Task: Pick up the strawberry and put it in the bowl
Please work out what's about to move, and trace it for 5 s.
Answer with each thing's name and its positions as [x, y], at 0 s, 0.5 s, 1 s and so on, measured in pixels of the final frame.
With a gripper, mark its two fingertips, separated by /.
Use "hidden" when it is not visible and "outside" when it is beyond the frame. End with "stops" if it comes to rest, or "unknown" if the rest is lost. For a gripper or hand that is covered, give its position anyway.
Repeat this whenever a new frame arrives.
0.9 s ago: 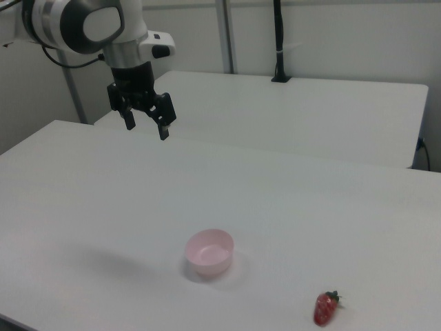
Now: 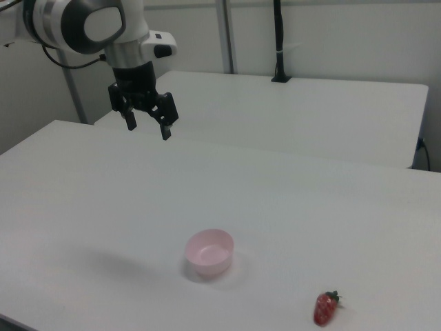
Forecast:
red strawberry: [327, 308] [327, 308] [327, 308] [327, 308] [320, 301] [297, 277] [273, 253] [252, 249] [231, 252] [210, 255] [209, 255]
black two-finger gripper: [132, 129]/[166, 139] [186, 174]/[224, 184] [239, 220]/[283, 230] [276, 268]/[319, 282] [297, 296]/[336, 311] [281, 273]/[310, 286] [265, 251]/[284, 260] [239, 230]/[259, 240] [210, 209]/[235, 221] [181, 188]/[211, 203] [157, 158]/[187, 171]

